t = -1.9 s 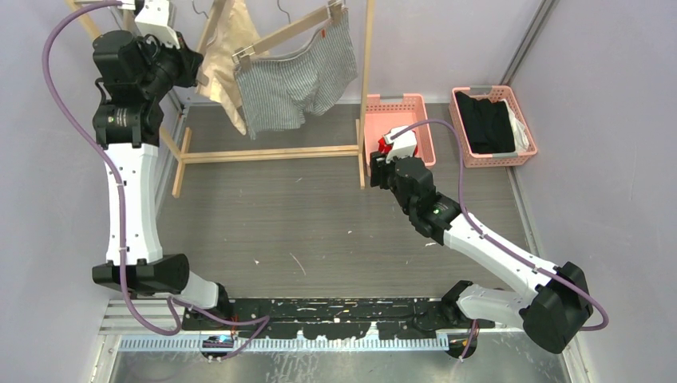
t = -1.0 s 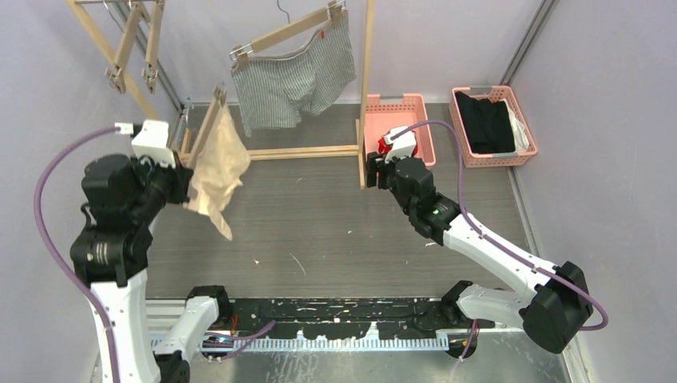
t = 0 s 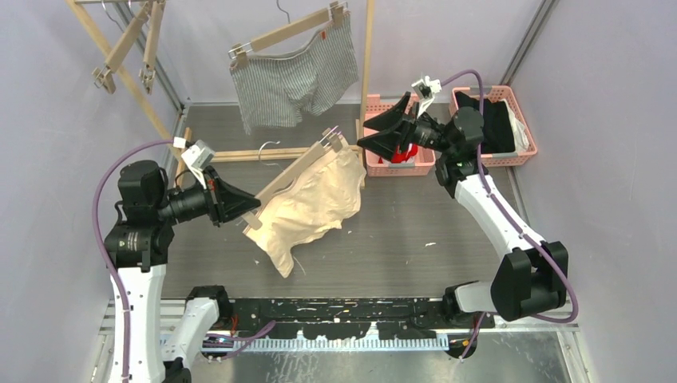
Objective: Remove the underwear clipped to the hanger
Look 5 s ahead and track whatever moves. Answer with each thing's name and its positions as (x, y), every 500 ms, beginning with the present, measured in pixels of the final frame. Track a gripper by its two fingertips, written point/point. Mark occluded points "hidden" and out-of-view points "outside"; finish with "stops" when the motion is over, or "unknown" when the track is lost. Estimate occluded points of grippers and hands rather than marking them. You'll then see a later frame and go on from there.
beige underwear: (310, 204) (313, 207) (310, 207) (305, 215) (294, 224) (283, 233) (299, 228) (296, 226) (304, 222) (309, 222) (312, 223)
wooden clip hanger: (291, 176) (295, 177) (296, 178) (295, 171) (293, 157) (292, 143) (297, 143) (298, 136) (304, 135) (308, 137) (308, 139)
robot's left gripper: (258, 197)/(259, 199) (262, 199)/(263, 200) (264, 201)/(264, 202) (264, 200)/(264, 201) (262, 186)/(263, 187) (261, 175)/(262, 176) (268, 174)/(269, 175) (273, 170)/(274, 171) (264, 167)/(274, 176) (268, 172)/(280, 179) (276, 171)/(283, 180)
robot's right gripper: (357, 141)/(363, 124) (339, 152)/(343, 129) (324, 155)/(325, 136) (324, 153)/(324, 140) (329, 150)/(340, 126) (320, 143)/(329, 121) (307, 130)/(315, 109) (300, 121)/(301, 119) (303, 123)/(304, 120) stops

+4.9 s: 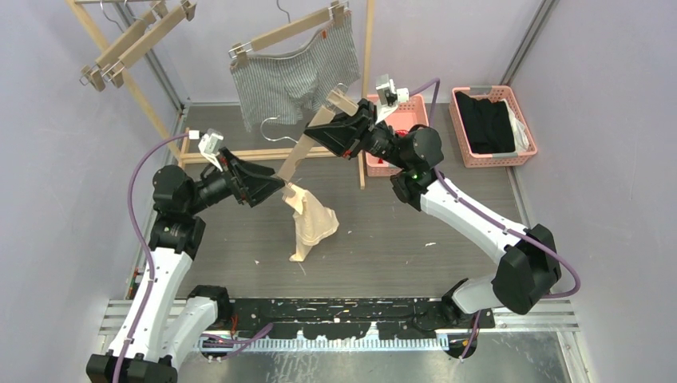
beige underwear: (313, 222) (310, 224) (310, 224) (310, 222) (313, 229) (315, 236) stops
wooden clip hanger: (309, 139) (307, 139) (307, 139) (307, 138) (306, 140) (305, 142) (302, 142) (299, 138) (287, 136) (238, 181) (222, 185)
robot's left gripper: (274, 170)/(283, 180) (279, 173)/(283, 181) (279, 178)/(284, 190) (283, 179)/(284, 182) (282, 176)/(285, 184) (279, 165)/(282, 175) (283, 167)/(286, 177) (287, 174)/(287, 176) (272, 173)/(273, 175) (213, 218)/(216, 219) (210, 222)/(212, 223)
robot's right gripper: (305, 128)/(306, 124) (305, 128)/(306, 124) (304, 128)/(305, 124) (305, 127)/(305, 123) (305, 125)/(306, 121) (301, 131)/(301, 127) (296, 132)/(297, 129) (295, 127)/(296, 124) (295, 148)/(306, 122) (316, 208)/(340, 188) (315, 255)/(335, 234)

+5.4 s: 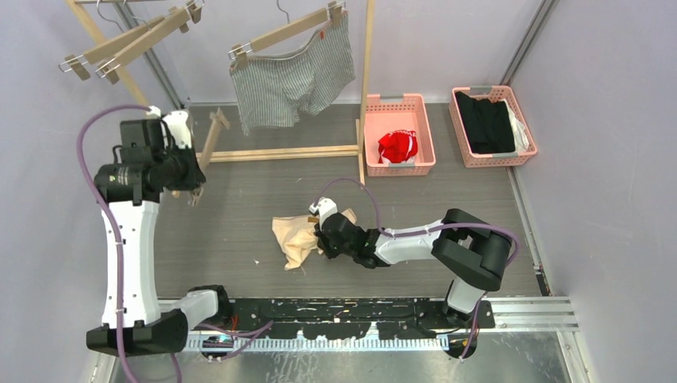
beige underwear: (309, 236) (332, 219) (356, 187) (379, 155) (391, 140) (383, 150) (385, 120) (388, 123) (389, 131) stops
wooden clip hanger: (208, 148) (203, 92) (198, 64) (193, 36) (196, 23) (194, 23) (194, 25) (191, 31) stops
robot's left gripper: (200, 179)/(203, 179) (194, 126)/(197, 126) (192, 83)/(195, 83) (186, 61)/(188, 61) (192, 54)/(194, 55) (186, 56)/(195, 56) (169, 50)/(190, 51) (148, 71)/(176, 72) (160, 45)/(189, 54) (238, 26)/(260, 34) (240, 27)/(263, 35)
robot's right gripper: (321, 244)/(321, 243) (342, 201)/(343, 200) (406, 132)/(408, 132) (408, 124)/(410, 124) (407, 121)/(409, 121) (399, 130)/(401, 130) (402, 103)/(404, 103) (405, 99)/(407, 99) (387, 128)/(407, 128) (408, 114)/(433, 115) (413, 127)/(435, 127)

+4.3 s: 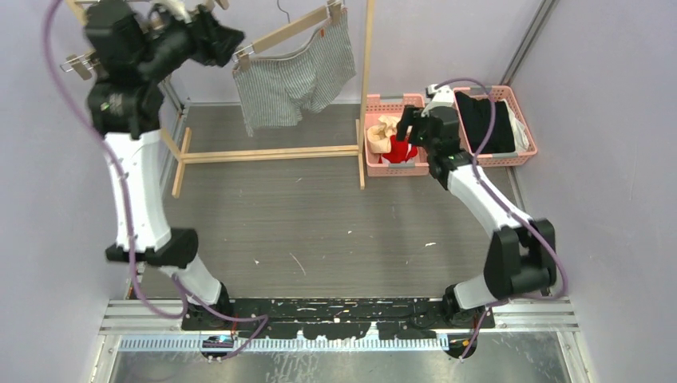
grey striped underwear: (293, 77) (295, 77) (297, 76) (300, 75) (296, 69) (287, 60) (291, 62) (279, 84) (280, 129) (282, 174) (303, 204)
wooden clip hanger: (288, 31) (289, 30) (290, 30) (292, 29) (289, 25) (280, 20) (276, 19) (272, 42) (270, 94) (269, 146) (292, 175)
robot's left gripper: (219, 22)/(242, 32) (234, 26)/(257, 34) (254, 34)/(276, 44) (257, 33)/(277, 43) (267, 39)/(275, 43) (270, 39)/(274, 41) (266, 36)/(270, 37) (258, 51)/(262, 53) (255, 80)/(259, 82) (252, 168)/(256, 171) (277, 190)/(280, 192)
robot's right gripper: (399, 125)/(422, 126) (414, 123)/(438, 124) (411, 129)/(432, 128) (409, 130)/(430, 129) (407, 131)/(425, 130) (403, 136)/(420, 135) (402, 143)/(417, 142) (400, 146)/(415, 145) (394, 150)/(412, 148) (363, 138)/(380, 130) (349, 140)/(356, 121)

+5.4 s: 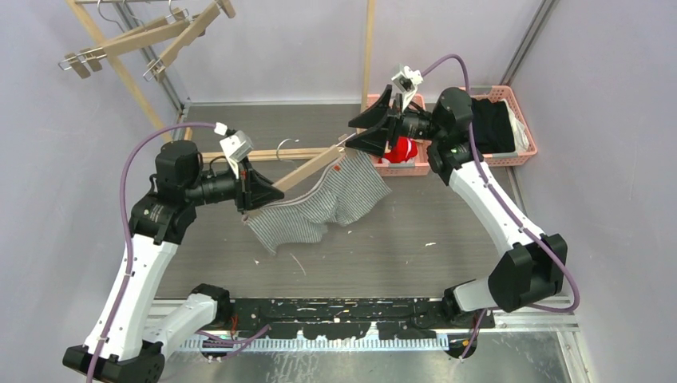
grey striped underwear: (320, 201) (316, 195) (292, 213) (264, 235) (277, 235) (298, 232) (316, 230) (319, 229) (327, 226) stops
wooden clip hanger: (299, 173) (304, 168) (305, 166) (308, 164) (315, 156) (324, 147) (331, 139) (332, 135) (335, 131) stops
robot's left gripper: (282, 190)/(284, 193) (285, 184)/(287, 187) (288, 185)/(290, 187) (290, 184)/(292, 186) (293, 178)/(295, 181) (310, 173)/(312, 176) (317, 164)/(318, 166) (319, 162)/(320, 165) (323, 163)/(324, 165) (323, 162)/(324, 165) (314, 160)/(325, 172)
robot's right gripper: (346, 142)/(349, 123) (345, 142)/(345, 126) (342, 142)/(341, 132) (340, 146)/(340, 132) (340, 158)/(348, 135) (331, 150)/(339, 129) (333, 132)/(333, 130) (332, 130)/(333, 128) (327, 133)/(328, 125) (326, 133)/(326, 130) (327, 134)/(327, 131)

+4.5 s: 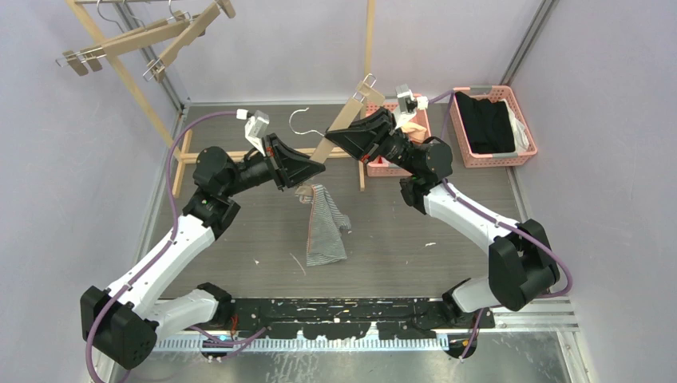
grey striped underwear: (327, 226) (328, 224) (328, 222) (330, 223) (337, 240) (341, 244) stops
wooden clip hanger: (335, 131) (337, 132) (338, 133) (339, 133) (342, 131) (341, 132) (341, 132) (341, 129) (326, 125) (292, 145) (286, 135)
robot's left gripper: (323, 162)/(324, 165) (315, 160)/(325, 172) (312, 165)/(321, 180) (312, 174)/(319, 188) (316, 179)/(318, 183) (313, 160)/(318, 171) (320, 162)/(323, 168) (323, 167)/(323, 168) (306, 160)/(307, 162) (275, 178)/(277, 179) (270, 163)/(272, 164)
robot's right gripper: (326, 133)/(326, 130) (327, 134)/(327, 131) (332, 131)/(333, 128) (333, 128)/(334, 125) (334, 129)/(335, 126) (334, 131)/(335, 127) (334, 131)/(335, 127) (335, 131)/(336, 127) (338, 143)/(346, 132) (341, 222)/(355, 212) (342, 245)/(359, 235)

